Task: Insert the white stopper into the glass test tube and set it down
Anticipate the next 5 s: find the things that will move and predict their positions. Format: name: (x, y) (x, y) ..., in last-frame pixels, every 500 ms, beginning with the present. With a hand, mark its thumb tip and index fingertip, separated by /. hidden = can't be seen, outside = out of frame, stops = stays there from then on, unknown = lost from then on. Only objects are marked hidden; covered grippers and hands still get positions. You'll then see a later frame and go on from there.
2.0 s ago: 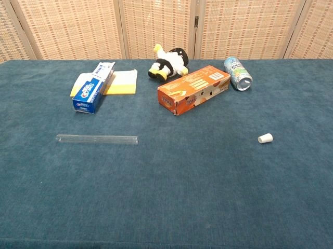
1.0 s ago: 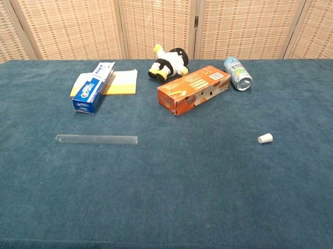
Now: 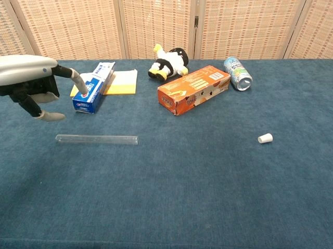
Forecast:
clear glass test tube: (97, 139) (97, 139) (97, 139) (97, 139) (97, 140) (95, 135) (84, 120) (70, 111) (68, 113) (70, 116) (70, 118)
left robot hand: (64, 117)/(85, 93) (92, 132)/(103, 118) (107, 141)/(112, 130) (104, 144)/(108, 134) (102, 144)/(106, 136) (98, 139)/(103, 133) (86, 124)/(91, 116) (71, 115)/(77, 107) (69, 117)/(76, 108) (70, 120)/(77, 111) (70, 123)/(76, 113)
right robot hand: outside outside outside outside outside outside outside outside (326, 112)/(300, 124) (302, 122)/(280, 134) (288, 124)/(267, 137)

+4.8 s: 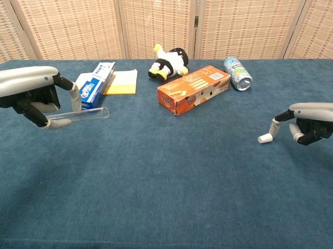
clear glass test tube: (71, 117) (69, 118) (68, 119) (69, 120) (68, 121) (65, 124) (65, 126) (65, 127) (65, 127) (65, 124) (70, 112)
white stopper: (265, 139) (257, 140) (254, 141) (254, 141) (254, 141) (254, 141) (254, 141) (254, 141) (254, 141) (253, 134) (251, 108)
left robot hand: (71, 122)/(77, 113) (69, 124)/(76, 114) (68, 125)/(75, 115) (69, 125)/(76, 115) (67, 127)/(75, 117) (65, 128)/(72, 119) (65, 130)/(72, 121) (65, 132)/(72, 122) (65, 132)/(72, 123) (66, 129)/(72, 119) (70, 116)/(76, 107)
right robot hand: (292, 125)/(271, 136) (283, 124)/(261, 137) (285, 115)/(263, 123) (291, 113)/(267, 94) (284, 122)/(264, 97) (270, 134)/(258, 121) (263, 141)/(252, 128) (258, 143)/(249, 133) (256, 143)/(250, 135) (255, 135)/(250, 128) (254, 108)/(247, 101)

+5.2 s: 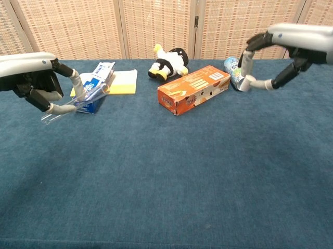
clear glass test tube: (76, 104) (99, 80) (114, 75) (121, 75) (126, 76) (128, 79) (128, 81) (128, 83) (127, 85) (124, 87) (116, 91)
white stopper: (247, 84) (212, 25) (180, 8) (168, 14) (160, 23) (159, 27) (157, 30) (155, 34) (154, 38) (153, 44) (152, 61)
left robot hand: (75, 108)/(81, 99) (98, 83)/(103, 75) (112, 78)/(117, 71) (121, 78)/(125, 71) (126, 80)/(130, 73) (127, 82)/(132, 76) (128, 84)/(132, 77) (128, 84)/(132, 78) (128, 85)/(132, 79) (125, 88)/(129, 81) (118, 93)/(122, 86)
right robot hand: (251, 83)/(245, 75) (218, 24)/(212, 16) (187, 7)/(182, 0) (174, 12)/(168, 4) (166, 22)/(160, 13) (164, 26)/(158, 17) (162, 29)/(156, 19) (160, 34)/(154, 24) (157, 40)/(151, 30) (155, 47)/(150, 38) (161, 62)/(146, 32)

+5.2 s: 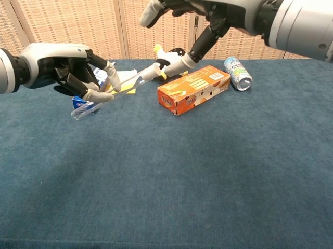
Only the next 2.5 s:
clear glass test tube: (111, 94) (110, 117) (121, 125) (127, 132) stops
white stopper: (151, 72) (153, 117) (164, 133) (165, 141) stops
left robot hand: (113, 97)/(118, 90) (115, 121)/(119, 113) (129, 130)/(132, 123) (126, 130)/(134, 120) (67, 99)/(78, 86) outside
right robot hand: (165, 72)/(143, 24) (210, 50)/(188, 0) (229, 50)/(209, 2) (241, 52)/(221, 3) (312, 51)/(290, 23) outside

